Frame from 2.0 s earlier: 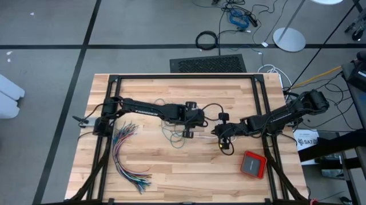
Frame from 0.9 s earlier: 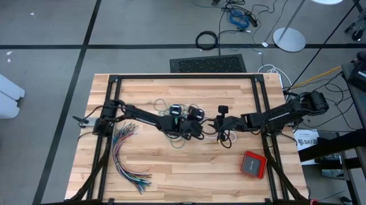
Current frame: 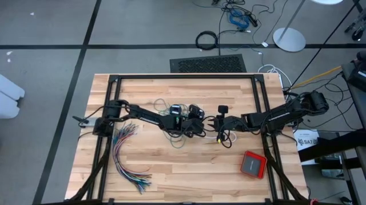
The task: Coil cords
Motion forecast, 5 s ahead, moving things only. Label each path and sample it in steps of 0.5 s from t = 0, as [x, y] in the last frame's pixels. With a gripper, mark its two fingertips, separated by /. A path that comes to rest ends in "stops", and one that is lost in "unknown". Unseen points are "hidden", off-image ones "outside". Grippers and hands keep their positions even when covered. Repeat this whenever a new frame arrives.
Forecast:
white cable: [216, 133] [216, 133] [219, 129] [221, 125] [221, 123] [222, 123] [223, 124] [222, 125] [216, 120] stops
robot's left gripper: [200, 115]/[199, 118] [201, 114]/[201, 114] [205, 107]/[205, 107] [207, 99]/[207, 99] [210, 98]/[210, 98] [212, 101]/[212, 101] [213, 105]/[213, 105] [211, 112]/[211, 112] [205, 118]/[205, 118] [206, 112]/[206, 112] [207, 118]/[207, 118]
robot's right gripper: [208, 124]/[208, 121] [208, 124]/[208, 121] [208, 134]/[207, 131] [207, 130]/[207, 127] [209, 124]/[210, 121] [210, 122]/[211, 119] [210, 121]/[211, 118] [212, 116]/[212, 116] [215, 110]/[215, 110] [215, 115]/[215, 115] [220, 115]/[220, 114]

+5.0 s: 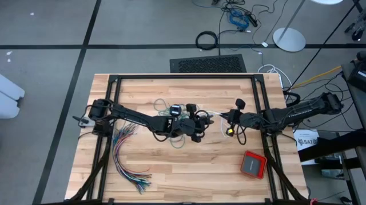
robot's left gripper: [207, 118]/[207, 118] [212, 123]/[212, 123] [214, 126]/[214, 126] [214, 124]/[214, 124] [214, 125]/[214, 125] [214, 126]/[214, 126] [211, 127]/[211, 127] [208, 125]/[208, 126] [208, 123]/[208, 123] [211, 117]/[211, 117] [213, 122]/[213, 122]
robot's right gripper: [220, 115]/[220, 114] [218, 121]/[218, 119] [216, 125]/[216, 124] [218, 127]/[218, 125] [217, 128]/[216, 126] [216, 129]/[216, 127] [216, 128]/[216, 128] [215, 128]/[215, 128] [215, 125]/[215, 125] [221, 123]/[222, 121] [218, 120]/[219, 116]

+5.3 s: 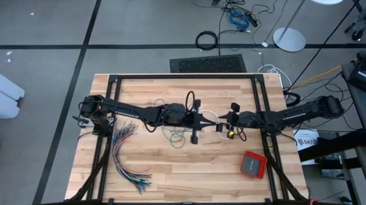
white cable: [217, 124] [215, 125] [214, 125] [214, 125] [216, 123] [217, 122] [218, 120] [220, 117] [222, 114] [221, 116] [219, 119]
robot's left gripper: [215, 124]/[215, 124] [217, 126]/[217, 126] [216, 127]/[216, 127] [216, 126]/[216, 126] [216, 127]/[216, 127] [204, 119]/[204, 119] [196, 108]/[196, 108] [202, 115]/[202, 115] [199, 119]/[199, 119] [198, 116]/[198, 116] [202, 102]/[202, 102]
robot's right gripper: [217, 122]/[218, 118] [213, 124]/[213, 120] [213, 127]/[213, 123] [211, 127]/[212, 123] [211, 123]/[211, 123] [215, 118]/[215, 118] [219, 119]/[219, 119] [224, 116]/[224, 116] [227, 110]/[227, 110] [225, 110]/[225, 110] [221, 114]/[221, 114]

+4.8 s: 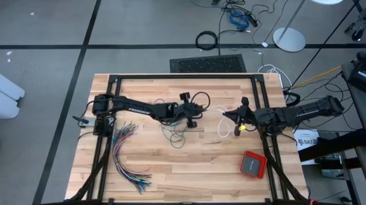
white cable: [221, 118] [217, 119] [215, 118] [214, 116] [214, 115] [214, 113] [215, 111] [216, 109] stops
robot's left gripper: [198, 107]/[198, 107] [204, 98]/[204, 98] [208, 98]/[208, 98] [211, 97]/[211, 97] [213, 102]/[213, 102] [207, 111]/[207, 111] [203, 103]/[203, 103] [206, 100]/[206, 100] [212, 98]/[212, 98] [214, 98]/[214, 98] [215, 97]/[215, 97]
robot's right gripper: [223, 113]/[223, 113] [218, 116]/[218, 116] [213, 117]/[213, 117] [211, 117]/[211, 117] [215, 112]/[215, 112] [216, 109]/[216, 109] [213, 110]/[213, 110] [211, 112]/[211, 112] [209, 113]/[210, 111] [208, 114]/[209, 113] [209, 117]/[209, 115]

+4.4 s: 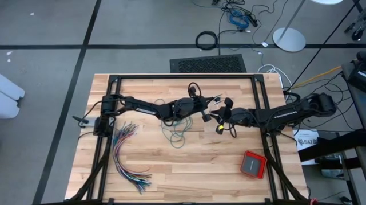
white cable: [216, 107] [216, 107] [217, 107] [218, 107] [220, 107] [221, 105] [221, 113] [220, 124] [220, 129] stops
robot's left gripper: [214, 98]/[214, 98] [215, 97]/[215, 97] [217, 98]/[217, 98] [217, 97]/[217, 97] [217, 104]/[217, 104] [210, 110]/[210, 110] [205, 103]/[205, 103] stops
robot's right gripper: [208, 114]/[209, 113] [209, 115]/[209, 114] [209, 115]/[210, 113] [211, 113]/[212, 111] [217, 107]/[218, 106] [222, 104]/[223, 103] [217, 110]/[218, 108] [218, 115]/[218, 114] [215, 120]/[215, 119] [209, 119]/[209, 118] [205, 121]/[205, 120]

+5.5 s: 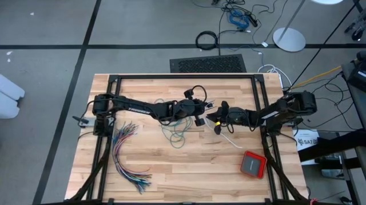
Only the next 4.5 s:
robot's left gripper: [207, 103]/[207, 103] [207, 103]/[207, 103] [207, 103]/[207, 103] [209, 104]/[209, 104] [211, 105]/[211, 105] [212, 106]/[212, 106] [208, 114]/[208, 114] [206, 114]/[206, 114] [200, 110]/[200, 110] [199, 103]/[199, 103]

